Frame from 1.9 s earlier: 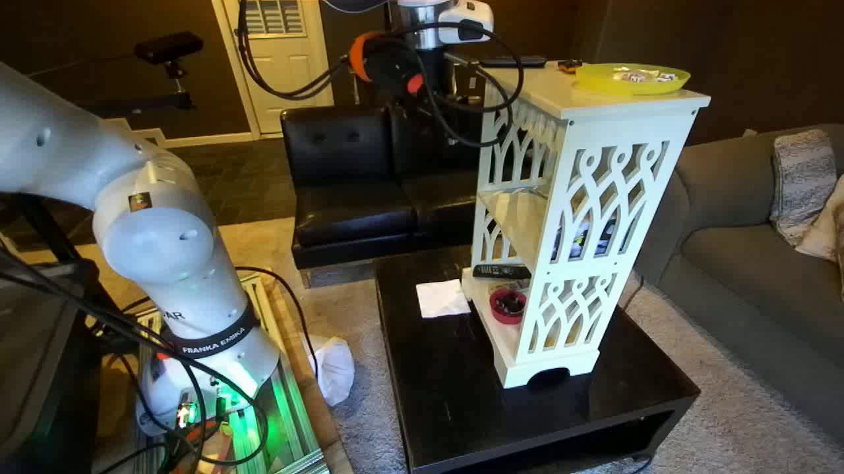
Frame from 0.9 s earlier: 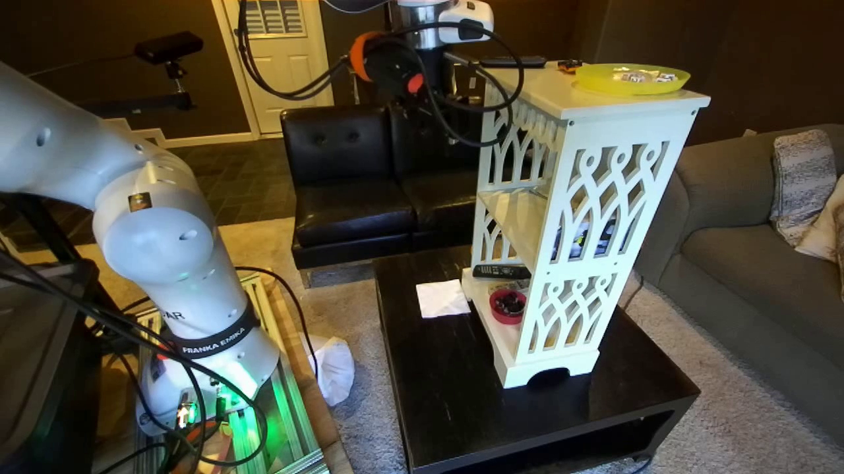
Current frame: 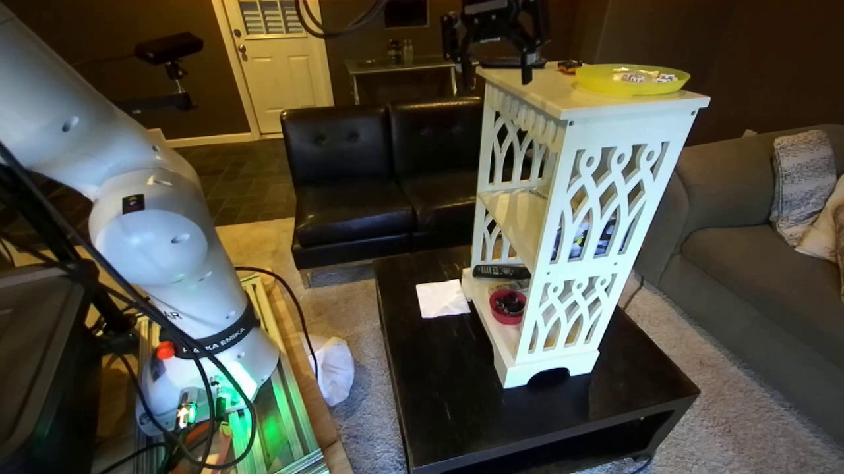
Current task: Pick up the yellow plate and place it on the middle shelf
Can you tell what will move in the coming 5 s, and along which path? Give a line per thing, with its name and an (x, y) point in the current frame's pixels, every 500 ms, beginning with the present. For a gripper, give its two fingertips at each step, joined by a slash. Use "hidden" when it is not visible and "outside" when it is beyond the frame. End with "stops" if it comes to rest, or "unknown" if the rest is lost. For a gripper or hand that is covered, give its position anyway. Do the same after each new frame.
yellow plate: (632, 79) (632, 79) (632, 79) (632, 79) (632, 79) (632, 79) (632, 79) (632, 79) (635, 78) (639, 69) (642, 61)
gripper: (531, 82)/(477, 88) (585, 33)/(522, 53) (604, 17)/(547, 43) (606, 17)/(549, 43) (610, 29)/(556, 54) (609, 39)/(565, 63) (599, 53)/(569, 67) (597, 64)/(577, 73) (594, 75)/(582, 81) (588, 75)/(587, 76) (590, 66)/(588, 67)

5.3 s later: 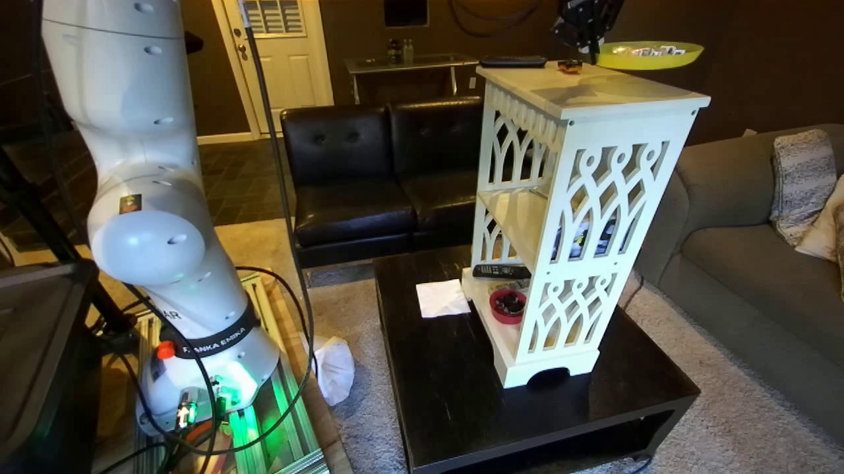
yellow plate: (645, 55) (622, 45) (599, 34) (567, 42) (535, 50) (505, 58) (497, 64) (465, 70) (435, 92) (440, 127) (455, 153)
gripper: (600, 60)/(598, 62) (577, 67)/(575, 68) (546, 47)/(545, 48) (503, 45)/(501, 46) (469, 60)/(468, 61) (464, 64)/(463, 65) (459, 73)/(457, 73) (428, 81)/(427, 82) (398, 106)/(397, 107) (408, 136)/(407, 137) (428, 172)/(426, 173)

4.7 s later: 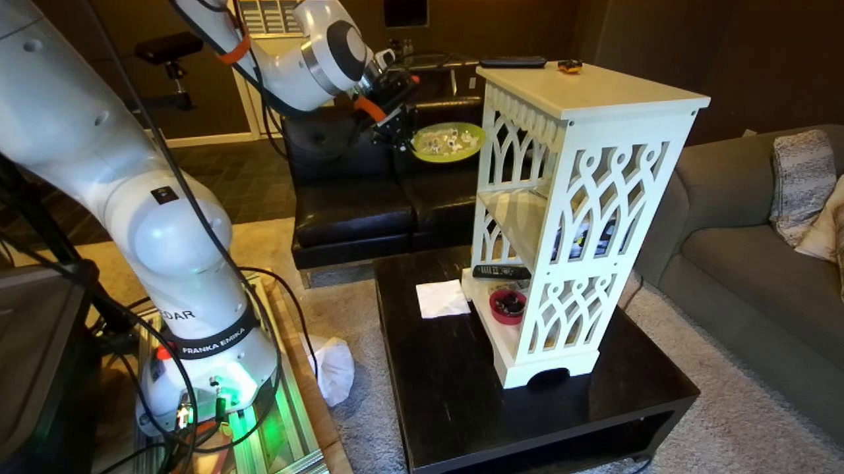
yellow plate: (447, 142) (463, 163) (481, 180) (505, 194) (513, 207) (516, 209) (498, 207) (488, 204) (491, 203) (502, 203) (516, 205)
gripper: (416, 152)/(415, 153) (438, 183)/(437, 184) (442, 186)/(440, 187) (470, 199)/(469, 200) (480, 211)/(479, 211) (482, 214)/(481, 215) (467, 212)/(466, 213) (458, 211)/(457, 212) (461, 210)/(460, 211) (470, 206)/(469, 207) (483, 210)/(482, 210)

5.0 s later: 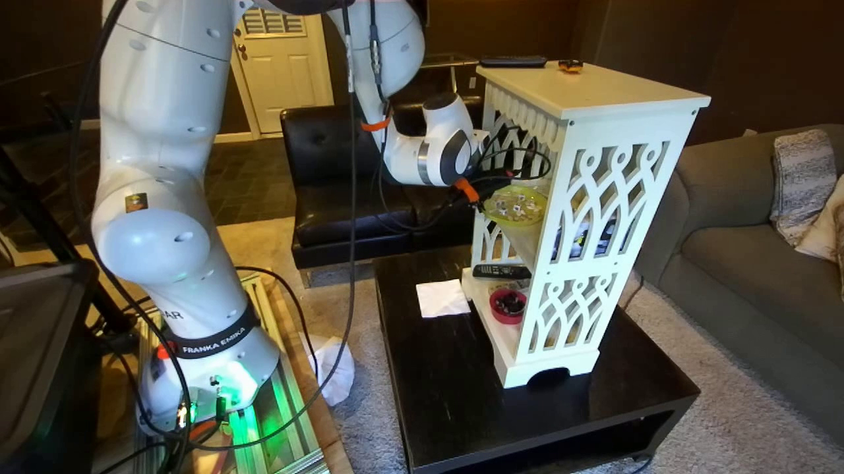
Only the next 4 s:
yellow plate: (516, 205) (527, 208) stops
gripper: (483, 210)/(482, 210) (496, 214)/(495, 214) (506, 216)/(503, 217) (511, 208)/(491, 216) (510, 199)/(481, 213) (482, 196)/(454, 211) (439, 201)/(409, 211) (431, 172)/(398, 171) (445, 147)/(413, 137)

